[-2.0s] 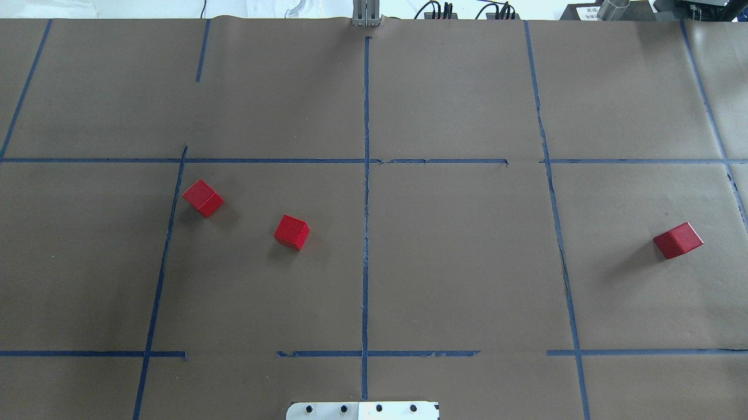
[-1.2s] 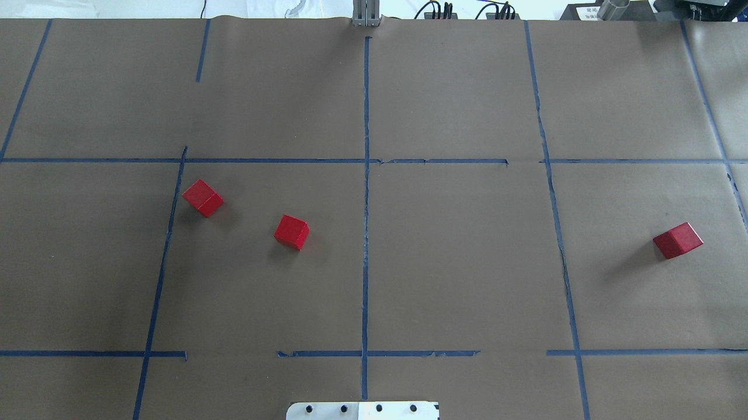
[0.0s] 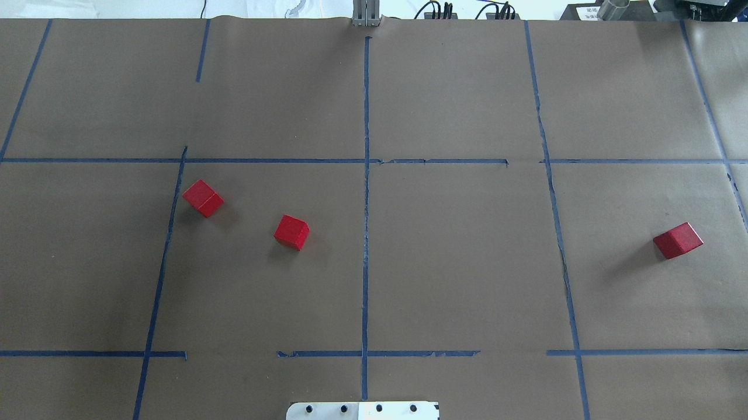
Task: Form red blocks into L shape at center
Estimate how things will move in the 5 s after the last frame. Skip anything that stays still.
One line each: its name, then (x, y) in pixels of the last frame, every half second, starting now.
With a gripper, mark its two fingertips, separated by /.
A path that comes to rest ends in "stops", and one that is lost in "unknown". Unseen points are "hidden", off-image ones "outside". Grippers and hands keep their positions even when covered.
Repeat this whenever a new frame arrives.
red block: (678, 240) (678, 240) (678, 240) (678, 240) (678, 240) (677, 240) (674, 238) (536, 233) (423, 247) (374, 254) (366, 262)
robot's right gripper: outside (743, 235)/outside (705, 241)/(744, 228) (677, 242)/(714, 227) (661, 245)/(696, 230) (661, 249)/(687, 238) (646, 239)/(667, 230) (515, 240)/(540, 237) (404, 246)/(430, 247) (357, 253)/(383, 256) (352, 267)/(378, 270)

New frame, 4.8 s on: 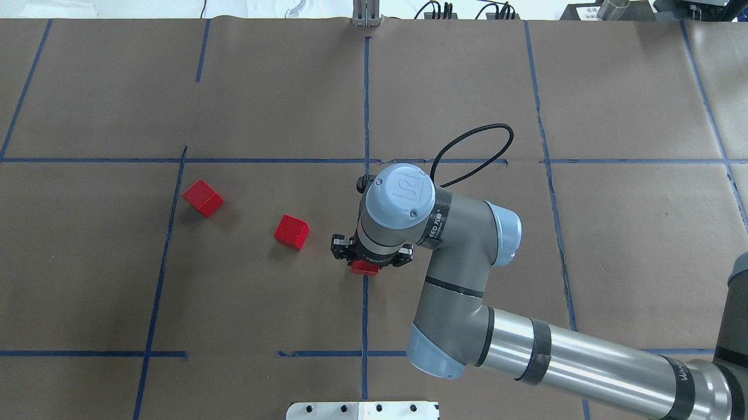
robot's left gripper: outside outside outside outside outside (32, 173)/(62, 191) (158, 191)/(192, 207) (237, 225)/(275, 241) (260, 228)/(299, 244) (267, 226)/(307, 241) (273, 226)/(310, 240)
robot's right gripper: (352, 264)/(378, 267) (353, 270)/(378, 273) (351, 269)/(384, 273) (345, 261)/(390, 265) (378, 242)/(426, 249) (427, 244)/(474, 249) (449, 244)/(496, 249) (469, 237)/(516, 243) (482, 232)/(529, 240) (485, 231)/(531, 239) (489, 231)/(536, 239)

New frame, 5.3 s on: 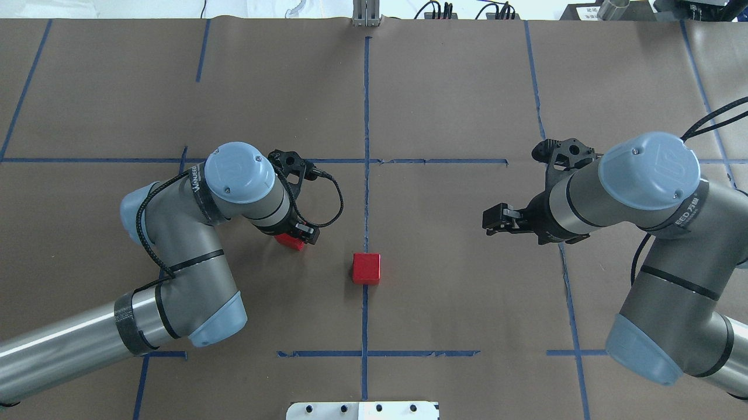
red block: (292, 232) (308, 232) (325, 232) (338, 233) (347, 237) (355, 240) (361, 242) (364, 243) stops
robot's left gripper: (280, 227)/(309, 239) (292, 225)/(315, 233) (313, 223)/(339, 225) (331, 231)/(356, 232) (339, 240)/(364, 242) (346, 243)/(371, 244) (352, 244)/(377, 244) stops

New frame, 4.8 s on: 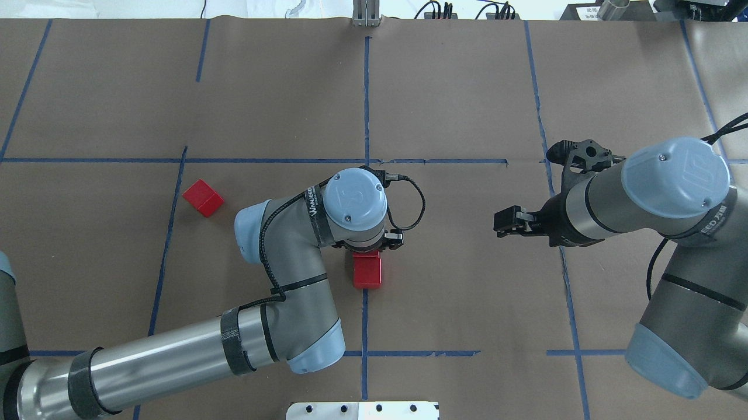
robot's left gripper: (356, 247)/(381, 248) (353, 248)/(383, 249) (352, 240)/(391, 241) (316, 194)/(356, 197) (234, 158)/(271, 171) (180, 152)/(213, 172) (178, 168)/(211, 187) (189, 181)/(221, 201) (190, 186)/(222, 206) (196, 195)/(224, 213) (206, 199)/(224, 211)

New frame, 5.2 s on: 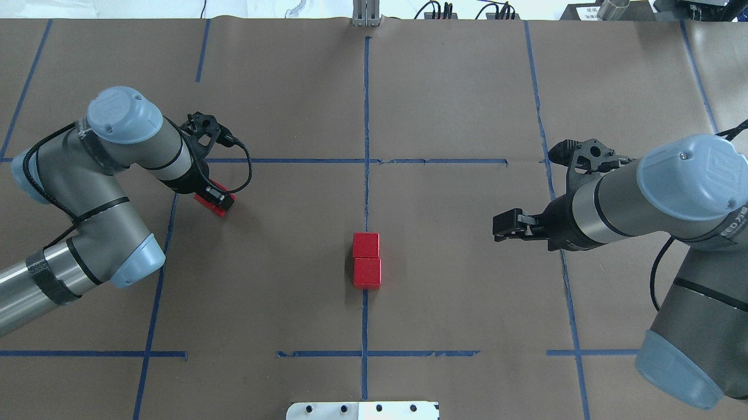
red block: (214, 198) (235, 189) (289, 229) (316, 260) (317, 258) (318, 256) (322, 253) (331, 250) (333, 249) (338, 246) (340, 245)
robot's left gripper: (210, 196)/(229, 208) (241, 194)/(265, 197) (279, 233)/(303, 223) (307, 270)/(326, 251) (316, 272)/(327, 248) (318, 268)/(322, 242) (323, 268)/(324, 242) (334, 264)/(334, 239) (337, 263)/(337, 238) (344, 261)/(343, 236) (345, 260)/(344, 235)

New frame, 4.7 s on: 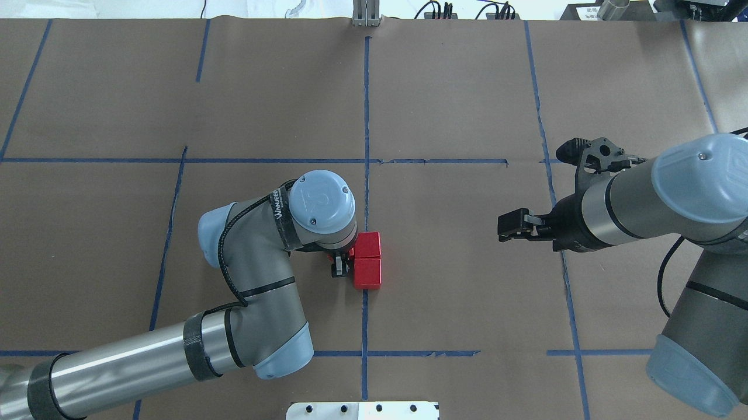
robot's left gripper: (345, 260)/(344, 235) (345, 260)/(344, 235) (345, 270)/(344, 233) (349, 275)/(349, 232) (342, 257)/(347, 213) (307, 242)/(323, 195) (227, 234)/(262, 194) (139, 220)/(188, 194) (24, 190)/(78, 179) outside outside
robot's right gripper: (502, 236)/(551, 245) (502, 236)/(551, 245) (502, 237)/(551, 245) (501, 239)/(550, 248) (505, 237)/(555, 246) (531, 216)/(580, 229) (580, 176)/(628, 195) (628, 157)/(676, 174) (686, 158)/(734, 173) (746, 156)/outside outside

